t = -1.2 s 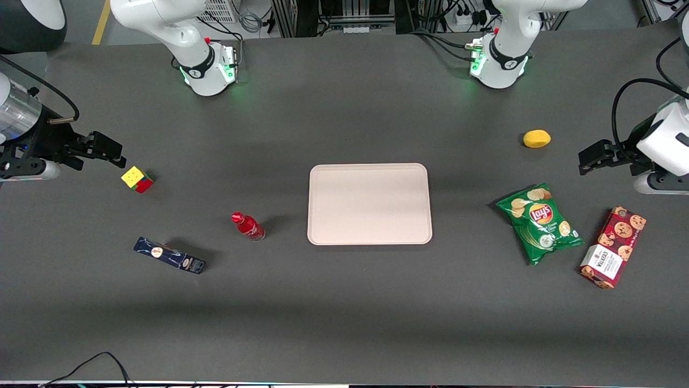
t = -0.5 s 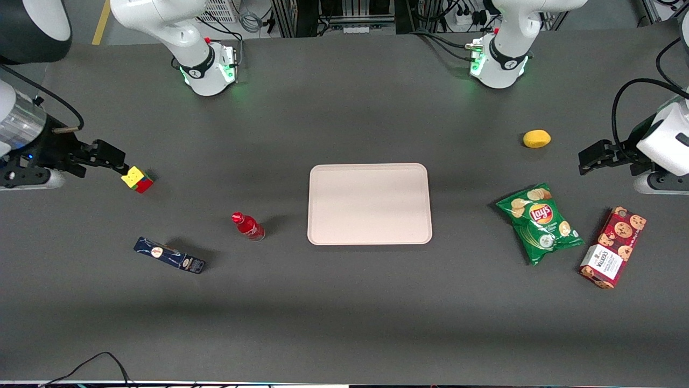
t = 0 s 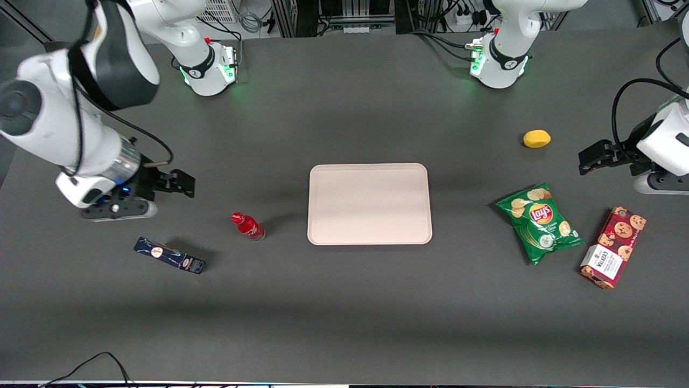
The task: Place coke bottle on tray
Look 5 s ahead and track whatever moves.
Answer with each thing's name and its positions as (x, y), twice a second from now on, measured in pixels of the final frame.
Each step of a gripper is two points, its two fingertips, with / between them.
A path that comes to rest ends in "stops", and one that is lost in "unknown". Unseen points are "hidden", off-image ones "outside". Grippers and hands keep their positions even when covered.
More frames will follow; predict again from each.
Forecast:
red coke bottle: (249, 226) (249, 226) (249, 226) (249, 226) (249, 226) (249, 226) (249, 226) (248, 224) (256, 202) (285, 177) (319, 170)
gripper: (155, 197)/(192, 194) (200, 210)/(233, 207) (221, 219)/(251, 215) (222, 221)/(251, 217) (223, 222)/(252, 218) (230, 223)/(247, 221) (233, 223)/(244, 222) (233, 222)/(244, 221) (231, 199)/(244, 197) (266, 162)/(280, 161) (310, 155)/(322, 155)

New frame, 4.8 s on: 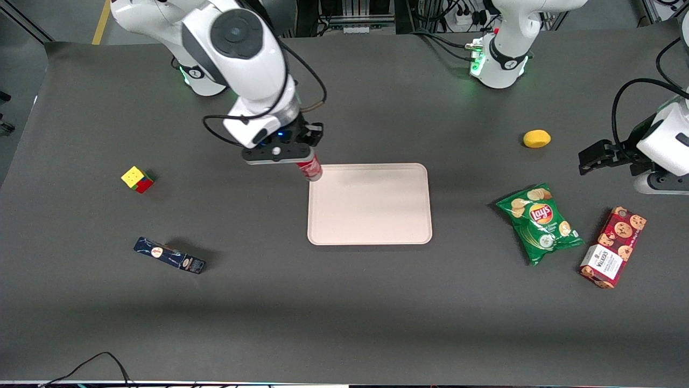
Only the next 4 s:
red coke bottle: (308, 165) (331, 176) (336, 188) stops
gripper: (294, 151)/(307, 150) (322, 172)/(333, 172) (327, 183)/(338, 183) (330, 186)/(341, 186) (322, 187)/(347, 187) (289, 196)/(324, 199) (208, 187)/(246, 189) (110, 161)/(148, 161) (87, 155)/(125, 154)

